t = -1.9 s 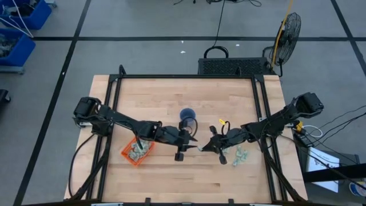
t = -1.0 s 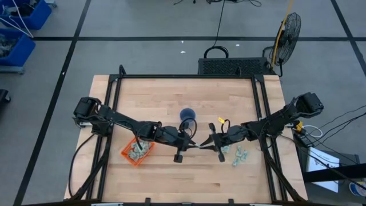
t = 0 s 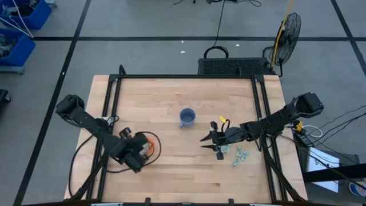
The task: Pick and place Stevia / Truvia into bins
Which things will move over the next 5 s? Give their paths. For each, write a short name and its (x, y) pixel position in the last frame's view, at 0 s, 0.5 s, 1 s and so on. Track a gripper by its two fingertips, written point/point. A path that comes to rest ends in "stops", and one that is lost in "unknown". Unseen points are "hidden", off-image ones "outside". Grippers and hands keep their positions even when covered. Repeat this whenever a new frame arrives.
green sweetener packet: (226, 148) (226, 148) (226, 148) hidden hidden (215, 148) (202, 141) (186, 142) (181, 141) stops
green sweetener packet: (224, 147) (224, 147) (224, 147) hidden hidden (216, 149) (216, 148) hidden (205, 147) stops
robot's left gripper: (143, 143)/(143, 143) (140, 142)/(141, 143) (145, 140)/(146, 142) (157, 140)/(158, 142) (157, 140)/(158, 141) (160, 140)/(161, 142) (178, 137)/(179, 139) (182, 141)/(183, 143) (179, 142)/(180, 144) stops
robot's right gripper: (200, 146)/(200, 141) (200, 146)/(199, 141) (203, 148)/(202, 144) (218, 149)/(218, 145) (222, 145)/(222, 141) (212, 147)/(212, 146) (200, 141)/(200, 141) (183, 142)/(183, 142) (179, 141)/(179, 141) stops

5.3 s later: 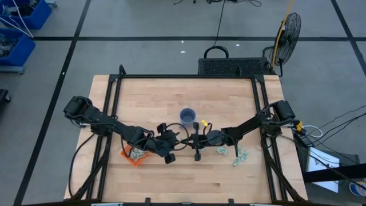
green sweetener packet: (181, 141) (181, 141) (180, 140) (169, 138) (148, 145) (139, 152) (139, 152) hidden hidden hidden hidden
robot's left gripper: (179, 141)/(180, 143) (179, 141)/(180, 142) (179, 142)/(179, 142) (167, 136)/(167, 136) (140, 142)/(140, 142) (133, 157)/(133, 157) (135, 153)/(137, 155) (142, 145)/(144, 147) (151, 143)/(153, 145) (154, 140)/(156, 143) (154, 138)/(156, 140)
robot's right gripper: (179, 141)/(179, 141) (179, 141)/(179, 141) (179, 143)/(179, 139) (179, 144)/(179, 139) (179, 144)/(179, 139) (179, 144)/(179, 139) (180, 144)/(180, 139) (193, 151)/(193, 146) (199, 145)/(200, 140) (200, 147)/(201, 143) (199, 145)/(199, 144)

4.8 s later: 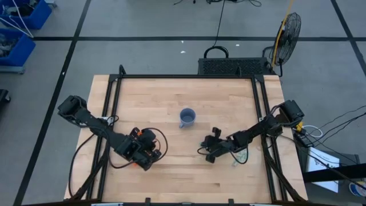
green sweetener packet: (203, 145) (193, 145) (189, 141) (188, 141) (188, 141) (188, 141) (178, 142) (157, 142) (139, 146) hidden hidden
robot's left gripper: (154, 139)/(156, 141) (162, 138)/(164, 140) (178, 139)/(180, 142) (186, 141)/(187, 143) (187, 139)/(188, 141) (187, 140)/(187, 140) (180, 142)/(180, 142) (154, 139)/(154, 140) (132, 151)/(132, 151) (133, 154)/(135, 155) (148, 142)/(150, 144)
robot's right gripper: (202, 144)/(202, 143) (192, 144)/(192, 144) (188, 140)/(188, 140) (188, 141)/(188, 140) (188, 141)/(188, 140) (188, 143)/(188, 141) (188, 145)/(189, 140) (189, 145)/(189, 140) (190, 145)/(190, 141) (191, 149)/(190, 145) (206, 155)/(205, 150)

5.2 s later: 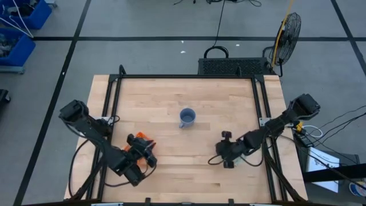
green sweetener packet: hidden hidden (215, 149) (199, 146) (188, 151) (184, 151) (183, 150) (182, 149) (182, 149) (182, 148) (170, 146)
robot's left gripper: (153, 141)/(156, 143) (156, 138)/(159, 141) (159, 138)/(161, 141) (175, 144)/(176, 147) (180, 145)/(180, 149) (181, 147)/(181, 150) (181, 150)/(180, 153) (182, 149)/(182, 153) (182, 151)/(182, 154) (182, 152)/(182, 152) (171, 147)/(171, 147)
robot's right gripper: (216, 154)/(216, 150) (224, 153)/(225, 148) (219, 150)/(219, 149) (199, 146)/(199, 146) (186, 152)/(186, 152) (182, 152)/(182, 152) (183, 150)/(183, 150) (183, 150)/(183, 150) (183, 150)/(183, 150) (184, 153)/(183, 151) (184, 151)/(183, 146)

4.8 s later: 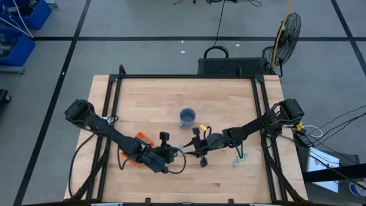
green sweetener packet: (180, 147) (154, 144) (132, 143) (132, 143) (133, 142) hidden hidden hidden hidden hidden hidden
robot's left gripper: (179, 150)/(179, 150) (154, 145)/(154, 145) (137, 154)/(138, 154) (137, 152)/(139, 155) (138, 150)/(141, 153) (143, 139)/(146, 142) (146, 134)/(149, 137) (167, 138)/(170, 142) (176, 133)/(178, 137) (177, 129)/(179, 134) (169, 117)/(171, 121)
robot's right gripper: (183, 153)/(183, 147) (185, 150)/(184, 145) (184, 150)/(184, 145) (185, 150)/(184, 145) (185, 150)/(184, 145) (185, 150)/(184, 145) (187, 151)/(186, 146) (214, 152)/(214, 147) (239, 149)/(241, 144) (239, 148)/(239, 147) (207, 153)/(207, 152)

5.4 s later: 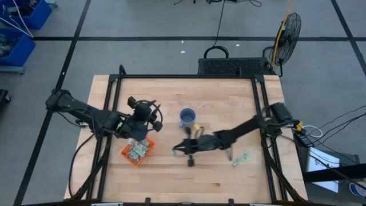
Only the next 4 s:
green sweetener packet: (174, 151) (159, 150) (153, 149) (147, 147) stops
green sweetener packet: (244, 156) (244, 156) (244, 156) (244, 156) hidden hidden hidden (190, 151) (159, 148)
green sweetener packet: (236, 162) (236, 162) (236, 162) (236, 162) hidden (236, 162) (233, 163) (228, 164) (227, 164)
robot's left gripper: (157, 101)/(161, 105) (157, 104)/(161, 108) (157, 107)/(161, 111) (155, 110)/(159, 114) (155, 112)/(158, 116) (155, 105)/(159, 108) stops
robot's right gripper: (173, 148)/(173, 148) (148, 140)/(148, 140) (145, 144)/(145, 140) (162, 153)/(161, 149) (222, 160)/(223, 156) (245, 157)/(247, 153) (241, 157)/(241, 157) (198, 149)/(198, 149) (154, 143)/(154, 142)

